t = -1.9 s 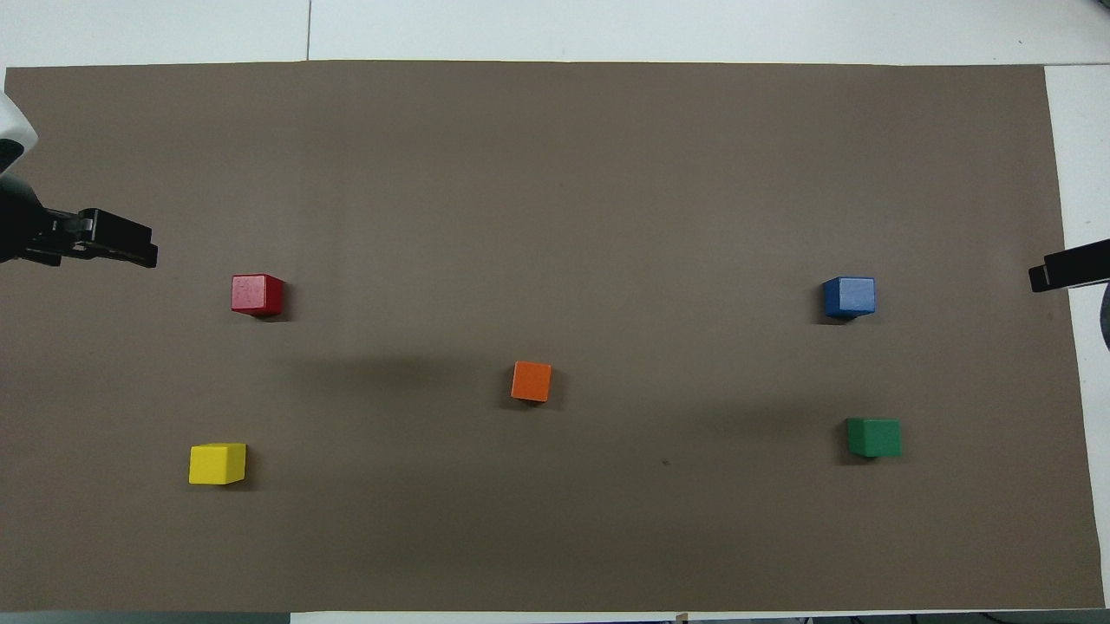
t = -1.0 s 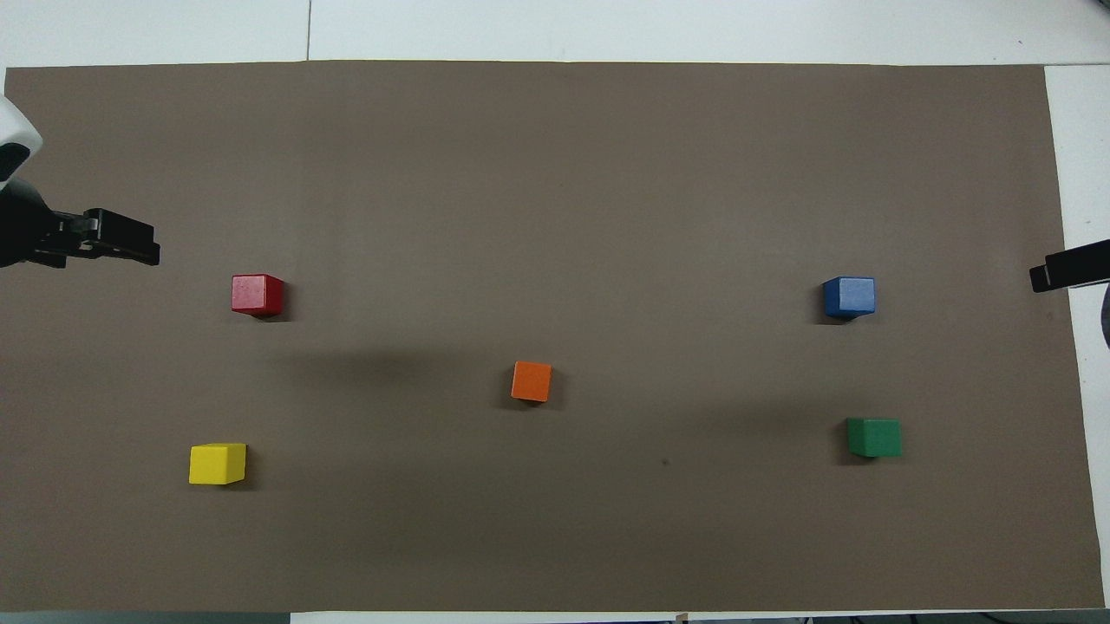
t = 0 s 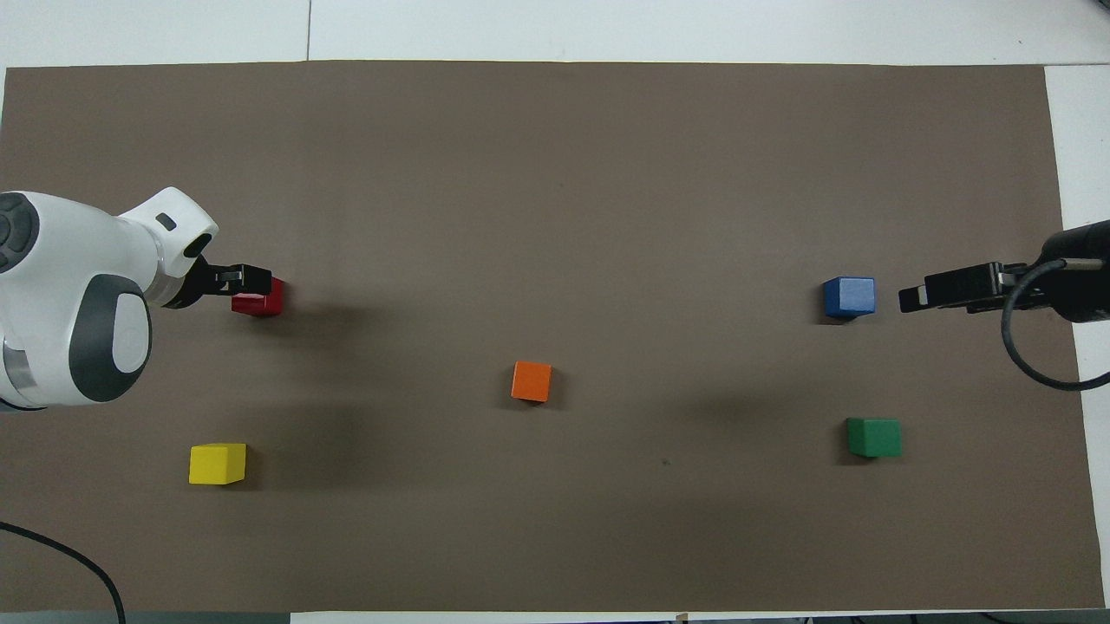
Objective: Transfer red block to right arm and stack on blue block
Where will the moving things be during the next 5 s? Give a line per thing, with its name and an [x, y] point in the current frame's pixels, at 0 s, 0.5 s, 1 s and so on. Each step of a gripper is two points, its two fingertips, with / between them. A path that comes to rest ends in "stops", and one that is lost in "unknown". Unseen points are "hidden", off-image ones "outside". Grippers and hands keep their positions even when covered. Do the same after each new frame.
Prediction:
red block: [258, 295] [258, 295] [254, 298] [260, 306] [341, 316] [443, 305] [551, 333] [566, 355] [563, 359] [560, 357] [565, 349]
robot's left gripper: [260, 279]/[195, 283] [277, 283]/[215, 285] [268, 277]/[233, 283] [282, 274]/[249, 298] [322, 289]/[296, 333] [433, 260]/[434, 313] [543, 310]/[550, 361] [559, 332]/[567, 383] [547, 336]/[555, 386] [540, 321]/[552, 397] [441, 268]/[447, 359]
robot's right gripper: [969, 302]/[907, 301] [867, 295]/[841, 288] [772, 296]/[778, 279] [691, 302]/[734, 278] [668, 319]/[739, 297] [589, 341]/[663, 324] [550, 360]/[622, 344] [531, 359]/[599, 343] [533, 358]/[575, 348] stops

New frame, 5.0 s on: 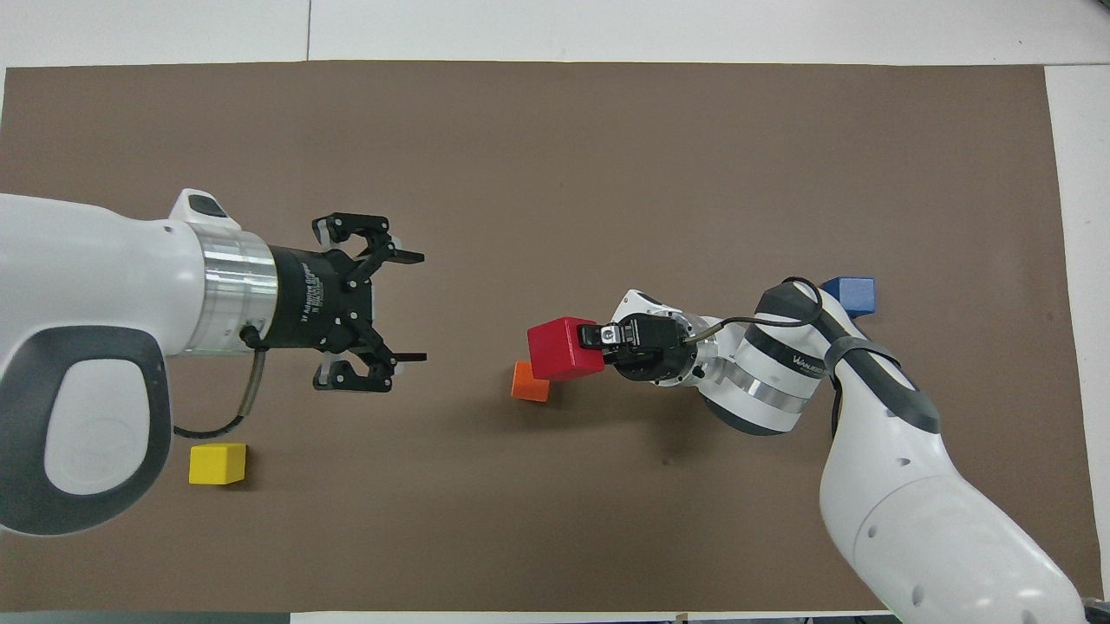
red block: [565, 348] [618, 312] [655, 274] [669, 280] [784, 267] [842, 272] [864, 281] [859, 289] stops
robot's left gripper: [428, 262]/[433, 353] [284, 243]/[268, 324] [215, 267]/[149, 314] [170, 286]/[80, 297] [177, 285]/[89, 298] [166, 263]/[75, 276] [170, 261]/[78, 272] [181, 263]/[90, 271] [184, 264]/[92, 272] [187, 267]/[96, 274] [202, 268]/[111, 274]
robot's right gripper: [536, 347]/[577, 337] [600, 308]/[640, 288] [634, 277]/[653, 248] [683, 280]/[674, 263] [793, 261]/[758, 255] [889, 264]/[842, 264] [881, 278]/[837, 277] [882, 285]/[841, 283] [880, 288]/[840, 283] [891, 286]/[827, 279] [958, 241]/[879, 244]

